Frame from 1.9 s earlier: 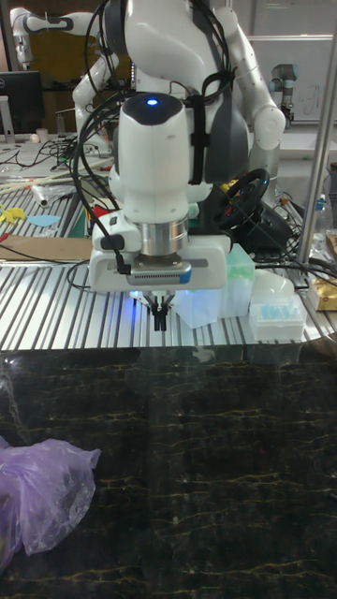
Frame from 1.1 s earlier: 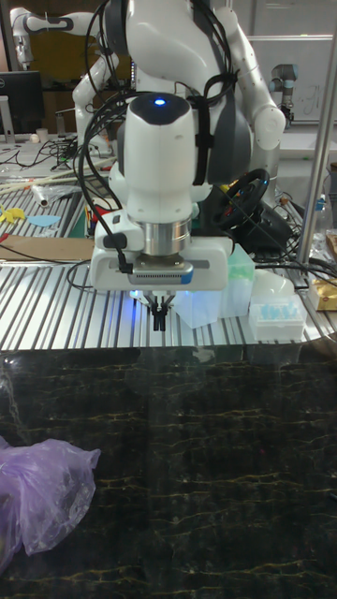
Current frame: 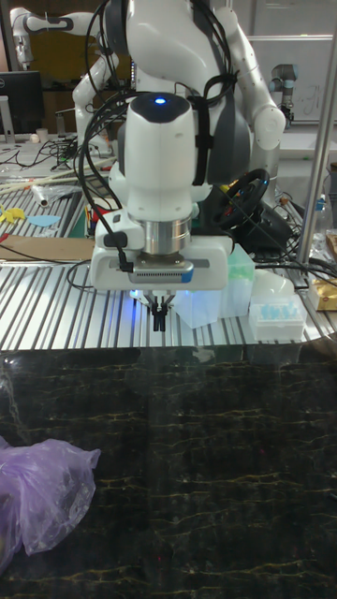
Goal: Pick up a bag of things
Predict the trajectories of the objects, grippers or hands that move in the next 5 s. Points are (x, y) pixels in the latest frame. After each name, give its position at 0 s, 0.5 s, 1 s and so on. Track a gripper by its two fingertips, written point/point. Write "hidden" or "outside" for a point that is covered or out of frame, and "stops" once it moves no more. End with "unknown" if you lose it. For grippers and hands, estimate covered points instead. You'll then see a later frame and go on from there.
robot gripper: (156, 331)/(163, 331) (156, 331)/(163, 331) (156, 331)/(163, 331) (155, 331)/(162, 331) (155, 331)/(162, 331) (154, 331)/(161, 331) (154, 331)/(161, 331) (153, 331)/(160, 332) (147, 336)/(154, 336) (132, 348)/(139, 348) (117, 360)/(124, 360)

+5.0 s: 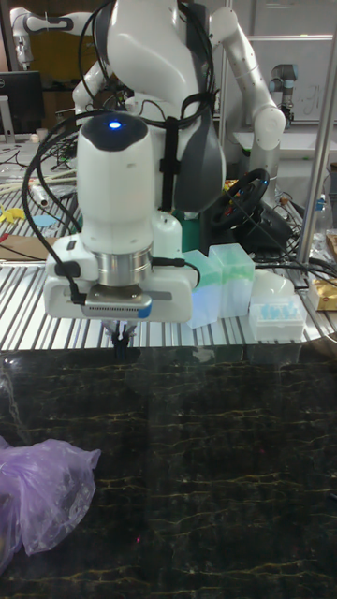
robot gripper: (117, 360)/(124, 360) (116, 360)/(123, 361) (116, 361)/(122, 362) (115, 362)/(122, 363) (106, 375)/(113, 376) (85, 391)/(92, 393) (56, 410)/(64, 412) (33, 425)/(41, 427) (32, 426)/(40, 428) (31, 426)/(38, 428) outside

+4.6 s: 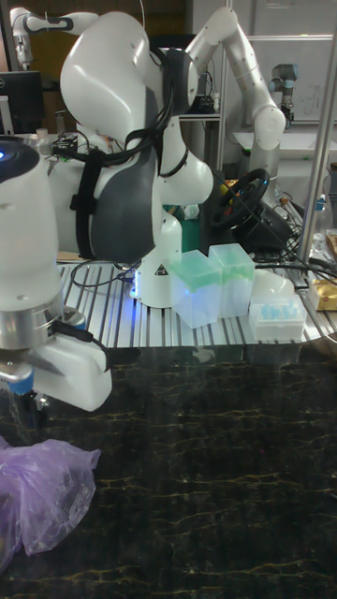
robot gripper: (31, 426)/(38, 428) outside outside outside outside outside (0, 456)/(3, 461) (0, 453)/(10, 467) (0, 454)/(12, 474) (0, 459)/(5, 480) (0, 464)/(4, 485)

